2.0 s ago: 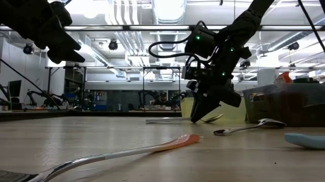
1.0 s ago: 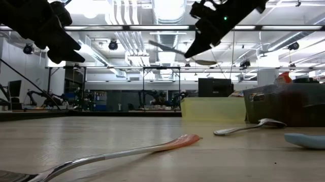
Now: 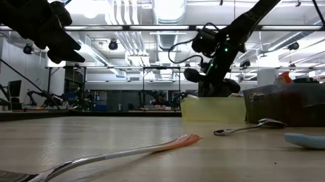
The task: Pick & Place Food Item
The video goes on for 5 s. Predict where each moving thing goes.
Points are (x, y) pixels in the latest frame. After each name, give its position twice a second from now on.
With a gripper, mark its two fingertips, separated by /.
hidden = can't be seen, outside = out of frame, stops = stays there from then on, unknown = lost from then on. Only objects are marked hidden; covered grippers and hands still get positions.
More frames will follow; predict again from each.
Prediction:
metal spoon with grey handle: (204, 101) (209, 114) (211, 116) stops
robot's right gripper: (200, 101)/(201, 101) (201, 109)/(202, 109) (200, 109)/(202, 110) (198, 109)/(204, 110) (188, 84)/(193, 86) (190, 39)/(191, 42) (222, 45)/(217, 47) (246, 82)/(239, 83) (252, 96)/(240, 96) (261, 122)/(249, 120) (266, 130)/(254, 127)

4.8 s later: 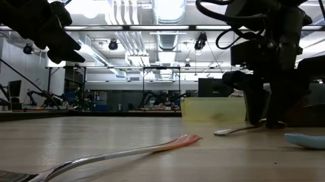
silver metal spoon: (250, 127) (250, 127) (251, 127) (250, 125) (246, 122) (242, 118) (228, 102) (207, 78) (199, 65) (209, 82) (212, 103)
robot's right gripper: (267, 128)/(255, 126) (266, 131)/(254, 128) (263, 131)/(251, 128) (271, 133)/(258, 131) (264, 132)/(262, 132) (256, 128)/(254, 127) (236, 108)/(235, 108) (205, 73)/(205, 73) (202, 64)/(202, 64) (208, 80)/(209, 80) (209, 104)/(210, 104)

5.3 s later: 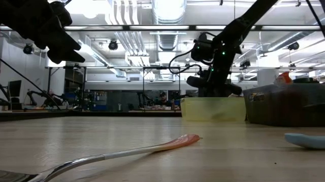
robot's right gripper: (206, 109)/(207, 109) (203, 108)/(209, 109) (198, 96)/(203, 97) (190, 47)/(192, 50) (231, 39)/(227, 44) (307, 44)/(296, 54) outside outside outside outside outside

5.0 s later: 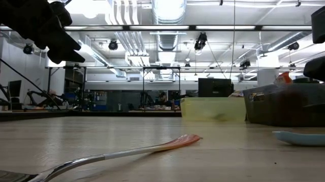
blue-handled spoon: (303, 139) (303, 138) (288, 80) (260, 62) (228, 61) (216, 80) (214, 102) (214, 110) (214, 114) stops
robot's right gripper: outside outside outside (258, 53)/(258, 53) (220, 54)/(220, 54) (213, 82)/(214, 82) (211, 102)/(212, 102) (211, 109)/(211, 109) (209, 108)/(212, 109) (208, 108)/(214, 109) (200, 92)/(207, 94)

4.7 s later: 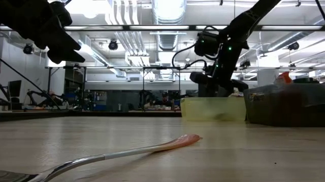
metal fork with pink handle: (96, 159) (96, 159) (96, 159) (96, 159) (96, 159) (96, 159) (96, 159) (98, 158) (102, 158) (107, 157) (114, 155)
robot's right gripper: (207, 106)/(214, 107) (188, 70)/(192, 72) (177, 40)/(176, 43) (173, 42)/(165, 45) (161, 83)/(150, 84) (146, 112)/(132, 111) (142, 138)/(124, 130) (137, 181)/(123, 169) (135, 176)/(129, 171) (137, 178)/(135, 177) (140, 154)/(139, 153)

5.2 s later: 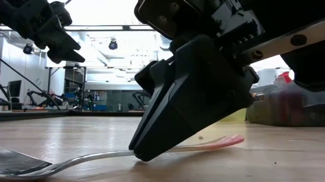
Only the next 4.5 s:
metal fork with pink handle: (116, 155) (114, 130) (113, 93) (139, 64) (184, 38) (202, 48) (209, 74) (212, 93) (212, 102) (213, 109)
robot's right gripper: (140, 152)/(139, 152) (133, 131)/(132, 131) (121, 93)/(121, 93) (145, 67)/(145, 67) (183, 35)/(184, 36) (196, 46)/(196, 46) (209, 78)/(210, 78) (208, 92)/(209, 92) (210, 100)/(211, 100) (215, 107)/(215, 107)

